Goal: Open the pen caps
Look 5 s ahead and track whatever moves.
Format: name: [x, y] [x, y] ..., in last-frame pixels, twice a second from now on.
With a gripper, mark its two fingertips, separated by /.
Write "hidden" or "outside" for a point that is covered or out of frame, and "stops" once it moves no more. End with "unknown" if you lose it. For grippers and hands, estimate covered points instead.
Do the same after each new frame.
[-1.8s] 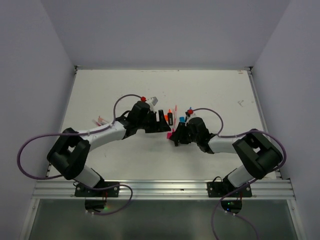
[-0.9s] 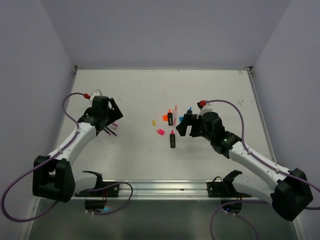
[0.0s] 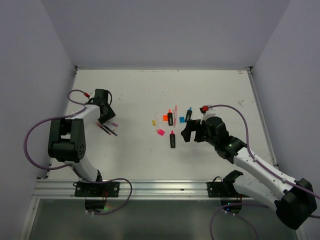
white marker with purple tip: [107, 121] [116, 115] [132, 109] [151, 110] [162, 115] [163, 116] [164, 116] [169, 113] [173, 106] [173, 101] [170, 100]
purple marker cap: [115, 125] [120, 123] [131, 119] [144, 119] [153, 122] [155, 124] [156, 124] [160, 119] [163, 110] [163, 102] [160, 101]
robot's left gripper: [105, 121]/[111, 117] [113, 117]/[115, 116] [131, 115]/[131, 115] [153, 110]/[153, 110] [161, 116]/[161, 117] [163, 118]/[163, 118] [163, 117]/[163, 118] [157, 108]/[167, 115] [158, 112]/[164, 106] [161, 108]/[164, 99] [163, 103]/[165, 94]
robot's right gripper: [182, 132]/[197, 130] [182, 133]/[197, 130] [178, 127]/[193, 124] [167, 110]/[181, 111] [161, 108]/[172, 110] [163, 108]/[169, 109] [166, 110]/[167, 110] [170, 111]/[172, 111] [174, 100]/[175, 99] [174, 97]/[175, 96] [169, 96]/[170, 95]

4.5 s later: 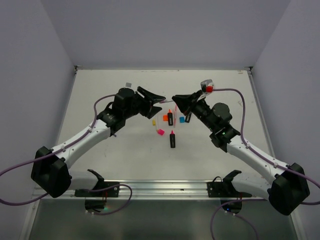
white marker with purple tip: [173, 101] [170, 100] [168, 99] [167, 98] [164, 101] [163, 103] [163, 103] [163, 104] [163, 109] stops
purple marker cap: [163, 102] [160, 101] hidden hidden hidden hidden [158, 88] [158, 91] hidden hidden [160, 101]
robot's left gripper: [161, 108]/[165, 98] [163, 103]/[165, 94] [163, 93]/[163, 91] [163, 90]/[163, 88] [163, 91]/[164, 91] [165, 87]/[166, 88] [166, 89]/[167, 89] [167, 93]/[167, 93] [164, 90]/[168, 95] [166, 93]/[168, 97] [166, 94]/[167, 95]
robot's right gripper: [173, 96]/[175, 95] [169, 96]/[170, 95] [169, 99]/[171, 97] [165, 112]/[176, 101] [167, 116]/[179, 106] [161, 119]/[170, 110] [158, 118]/[165, 111] [156, 113]/[160, 108] [158, 117]/[159, 116] stops

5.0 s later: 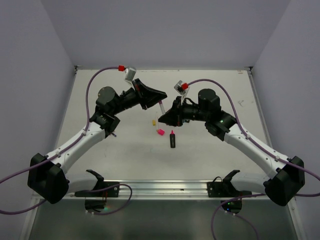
white marker with purple tip: [163, 110] [163, 113] [173, 124] [181, 131] [182, 132] [184, 132] stops
purple marker cap: [160, 101] [159, 104] [156, 90] [158, 90] [169, 111] [180, 132] hidden [183, 137] stops
robot's left gripper: [166, 94]/[166, 95] [162, 95]/[163, 96] [137, 54]/[138, 54] [171, 97]/[172, 97] [181, 125]/[182, 125] [176, 127]/[181, 126] [168, 116]/[179, 115] [136, 110]/[149, 107] [123, 113]/[137, 109] [117, 115]/[130, 110] [107, 120]/[117, 114]
robot's right gripper: [159, 119]/[160, 118] [160, 122]/[161, 120] [166, 145]/[167, 144] [184, 138]/[186, 137] [187, 140]/[189, 140] [183, 138]/[185, 138] [181, 138]/[187, 138] [183, 137]/[190, 138] [187, 137]/[194, 137] [188, 136]/[195, 136] [185, 126]/[199, 125]

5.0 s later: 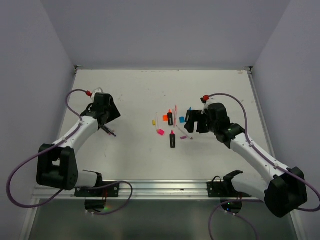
white marker with peach tip: [106, 126] [107, 125] [110, 122] [122, 122] [141, 113] [155, 107] [160, 106] [161, 109] [162, 119] stops
peach marker cap: hidden hidden hidden hidden [149, 95] [154, 95] [160, 95] [159, 98] hidden hidden hidden
robot's left gripper: [107, 120]/[117, 114] [106, 125]/[112, 121] [109, 122]/[114, 120] [123, 123]/[123, 123] [143, 109]/[143, 109] [158, 109]/[158, 109] [160, 108]/[160, 108] [154, 105]/[162, 108] [157, 99]/[165, 102] [162, 103]/[164, 104] [160, 102]/[162, 102]
robot's right gripper: [185, 126]/[199, 125] [186, 127]/[202, 125] [186, 127]/[202, 125] [184, 128]/[198, 125] [164, 128]/[175, 124] [154, 120]/[163, 116] [155, 117]/[156, 116] [158, 120]/[159, 119] [158, 128]/[160, 127] stops

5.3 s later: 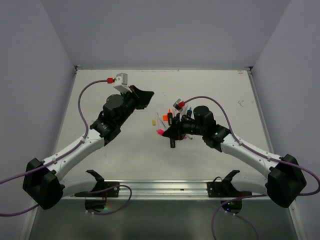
white marker with peach tip: [163, 125] [173, 134] [192, 127] stops
thin dark purple pen: hidden [108, 130] [108, 130] hidden hidden hidden [108, 130] [108, 130] [108, 130] [110, 128] [116, 126]
thin red pen: hidden hidden hidden hidden [102, 127] [102, 127] hidden [102, 127] [102, 127] [100, 130] [97, 133]
robot's left gripper: [151, 92]/[153, 92] [143, 75]/[144, 74] [171, 115]/[173, 115] [189, 125]/[190, 125] [187, 128]/[190, 128] [185, 128]/[190, 127] [168, 107]/[180, 105] [111, 117]/[125, 110] [102, 126]/[109, 122] [104, 127]/[109, 124] [114, 123]/[114, 123]
robot's right gripper: [163, 134]/[164, 132] [172, 142]/[173, 141] [191, 135]/[193, 135] [194, 135]/[196, 135] [194, 135]/[196, 135] [192, 135]/[196, 135] [190, 131]/[200, 131] [190, 120]/[206, 121] [191, 124]/[206, 124] [191, 124]/[206, 124] [189, 123]/[203, 123]

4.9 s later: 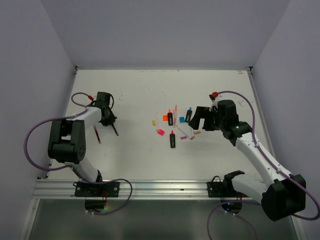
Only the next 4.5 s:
thin dark purple pen: [114, 127] [134, 123] [151, 118] [155, 117] [156, 119] [157, 123] [157, 127] [156, 126] [159, 130] [164, 136]
robot's left gripper: [112, 124]/[113, 123] [135, 124]/[135, 124] [152, 113]/[152, 113] [155, 112]/[156, 112] [151, 112]/[157, 113] [148, 105]/[156, 109] [156, 109]/[159, 112] [157, 109]/[157, 109] [141, 93]/[142, 93] [145, 100]/[146, 100]
robot's right gripper: [189, 123]/[204, 123] [175, 127]/[188, 123] [155, 127]/[166, 122] [151, 124]/[157, 121] [153, 123]/[154, 123] [154, 129]/[155, 128] [154, 132]/[154, 131] [153, 132]/[154, 131] [159, 145]/[160, 144] [164, 143]/[164, 142]

